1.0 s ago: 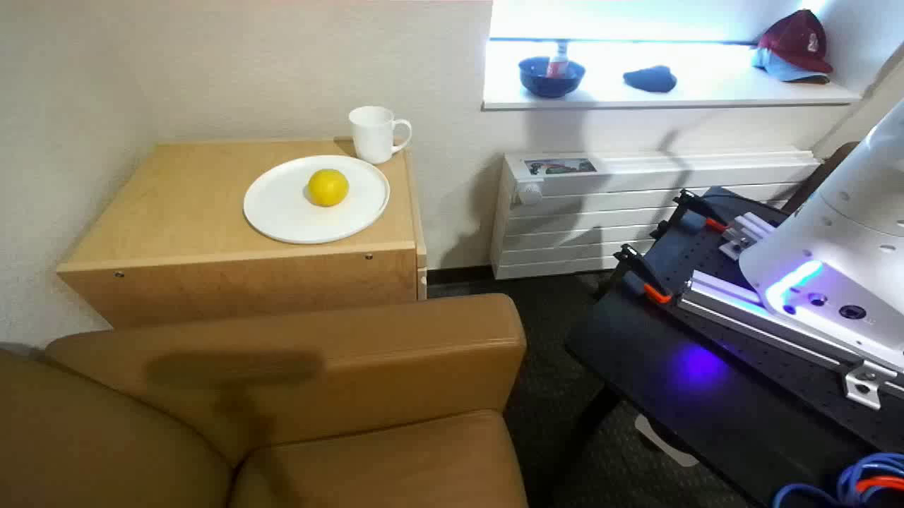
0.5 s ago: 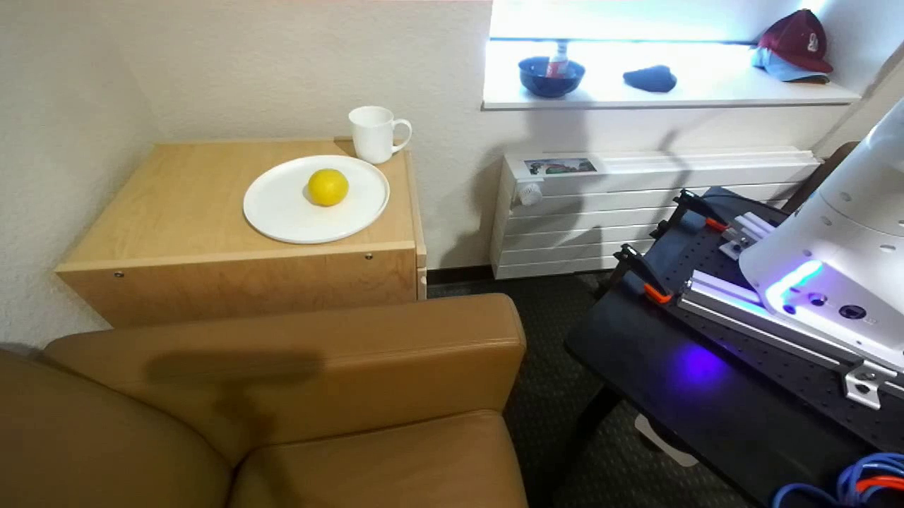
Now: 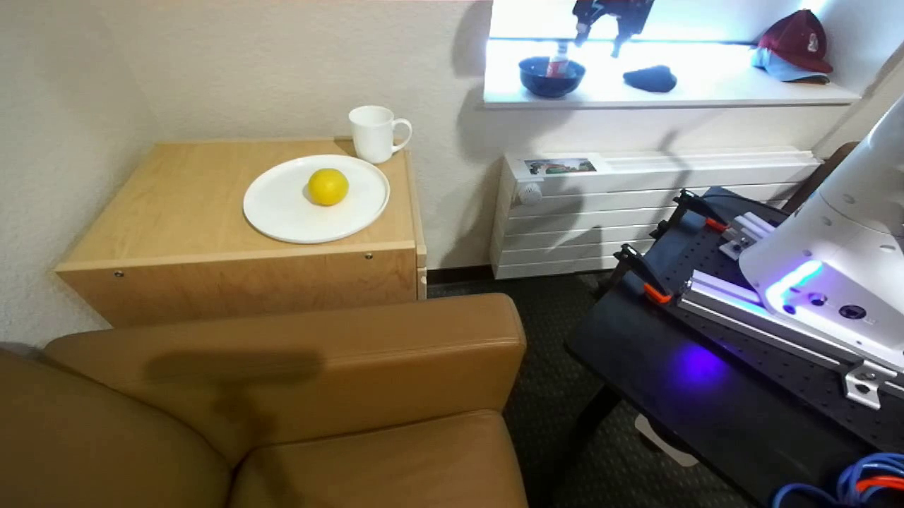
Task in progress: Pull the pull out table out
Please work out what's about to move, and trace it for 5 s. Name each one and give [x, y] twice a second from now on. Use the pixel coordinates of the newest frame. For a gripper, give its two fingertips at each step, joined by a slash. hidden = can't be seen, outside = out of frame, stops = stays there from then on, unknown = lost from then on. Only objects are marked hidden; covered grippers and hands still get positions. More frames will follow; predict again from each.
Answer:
gripper: [611, 56]/[579, 49] [593, 61]/[559, 57] [541, 95]/[504, 85] [505, 152]/[467, 151] [499, 155]/[461, 155] [478, 184]/[442, 186] [468, 192]/[433, 194] [462, 197]/[427, 196] [457, 192]/[421, 188] [453, 194]/[417, 189] [450, 204]/[414, 198]

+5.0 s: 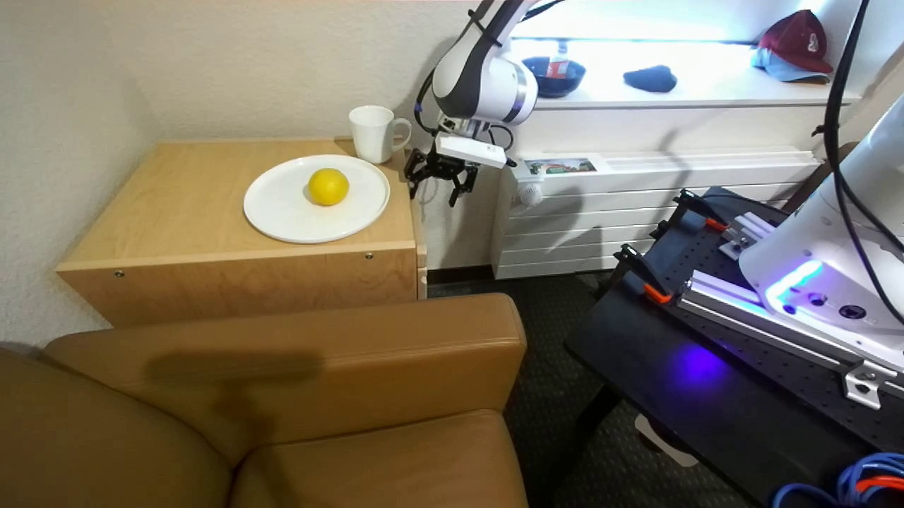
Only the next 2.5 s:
wooden pull-out table: [353, 206] [353, 206] [359, 206] [386, 206] [424, 204] [469, 202]
gripper: [450, 204]/[414, 198] [449, 205]/[414, 198] [454, 196]/[419, 197] [479, 192]/[443, 194] [518, 190]/[481, 193] [562, 187]/[524, 191]

